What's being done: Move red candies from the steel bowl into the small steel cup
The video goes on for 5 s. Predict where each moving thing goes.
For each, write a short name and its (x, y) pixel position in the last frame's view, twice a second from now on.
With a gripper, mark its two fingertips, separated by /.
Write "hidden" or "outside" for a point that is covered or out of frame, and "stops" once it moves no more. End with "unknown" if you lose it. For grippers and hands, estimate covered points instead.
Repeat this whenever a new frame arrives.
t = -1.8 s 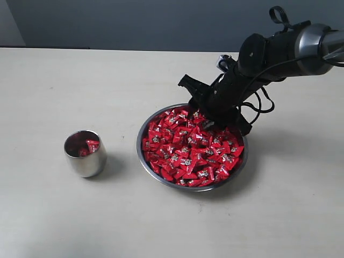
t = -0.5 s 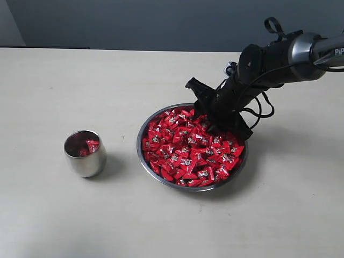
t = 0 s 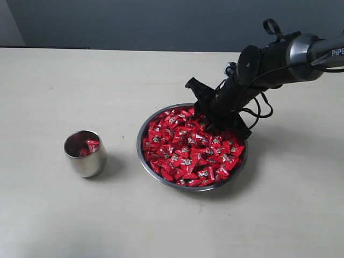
red wrapped candy: (203, 122) (205, 120) (202, 106) (200, 98) hidden (126, 115) (80, 127) (76, 137) (80, 145) (84, 152) (83, 152)
robot's right gripper: (196, 120)/(209, 132) (200, 122)/(205, 127) (198, 95)/(205, 99) (192, 116)/(196, 112) (190, 118)/(191, 111) (125, 119)/(126, 113) (81, 137)/(83, 130) (76, 140)/(78, 132) (79, 144)/(83, 129) (96, 133)/(96, 132) (102, 66)/(102, 66)

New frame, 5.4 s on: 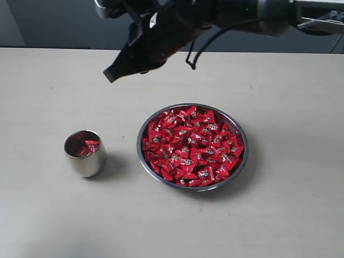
red wrapped candy: (198, 156) (198, 156) (198, 156) (198, 156) (198, 156) (198, 156) (198, 156) (198, 156) (198, 157) (202, 159) (208, 160)
robot's right gripper: (131, 67)/(131, 67) (206, 86)/(206, 86) (218, 108)/(218, 108) (214, 123)/(214, 123) (204, 137)/(204, 137) (199, 135)/(199, 135) (204, 146)/(204, 146) (183, 157)/(197, 154) (184, 157)/(205, 155) (188, 159)/(209, 157) (197, 168)/(217, 164)

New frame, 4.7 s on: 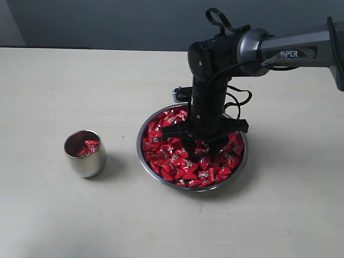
red wrapped candy: (205, 160) (211, 160) (205, 141) (187, 104) (116, 84) (90, 97) (89, 116) (87, 136) (86, 145) (85, 146) (83, 145)
robot's right gripper: (192, 163)/(213, 160) (204, 167)/(214, 165) (204, 162)/(211, 159) (186, 107)/(193, 105) (113, 84)/(120, 83) (81, 99)/(86, 93) (70, 136)/(75, 129) (72, 143)/(77, 137) (75, 147)/(82, 137) (73, 148)/(85, 130) (74, 89)/(74, 88)

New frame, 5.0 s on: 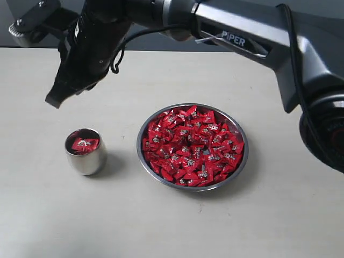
robot's right gripper: (74, 89)/(74, 88) (108, 29)/(109, 29) (195, 52)/(196, 52) (227, 87)/(227, 87) (210, 108)/(210, 108) (197, 106)/(197, 106) (190, 122)/(190, 122) (189, 134)/(195, 120) (188, 143)/(193, 134) (189, 139)/(193, 130) (190, 148)/(194, 139)

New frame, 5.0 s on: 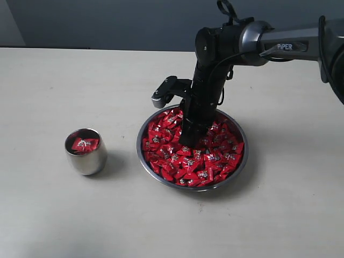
red wrapped candy: (182, 135) (183, 137) (183, 137) (184, 117) (149, 98) (108, 95) (79, 123) (79, 137) (79, 144) (80, 146) (81, 147)
robot's right gripper: (190, 148)/(194, 139) (191, 144)/(192, 143) (191, 143)/(192, 143) (195, 116)/(195, 116) (157, 91)/(157, 91) (106, 87)/(106, 87) (78, 125)/(78, 125) (79, 133)/(79, 133) (79, 140)/(85, 125) (89, 132)/(91, 127) (84, 88)/(84, 88)

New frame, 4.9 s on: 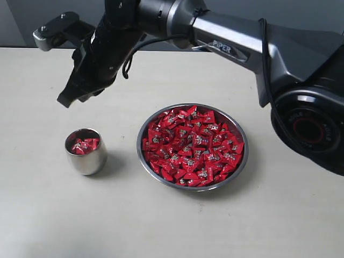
robot's right gripper: (80, 97)/(80, 97) (113, 62)/(113, 62) (195, 70)/(195, 70) (212, 101)/(212, 101) (191, 126)/(191, 126) (186, 128)/(186, 128) (187, 125)/(187, 125) (174, 138)/(177, 137) (169, 142)/(184, 134) (172, 152)/(187, 143) (172, 153)/(187, 144)

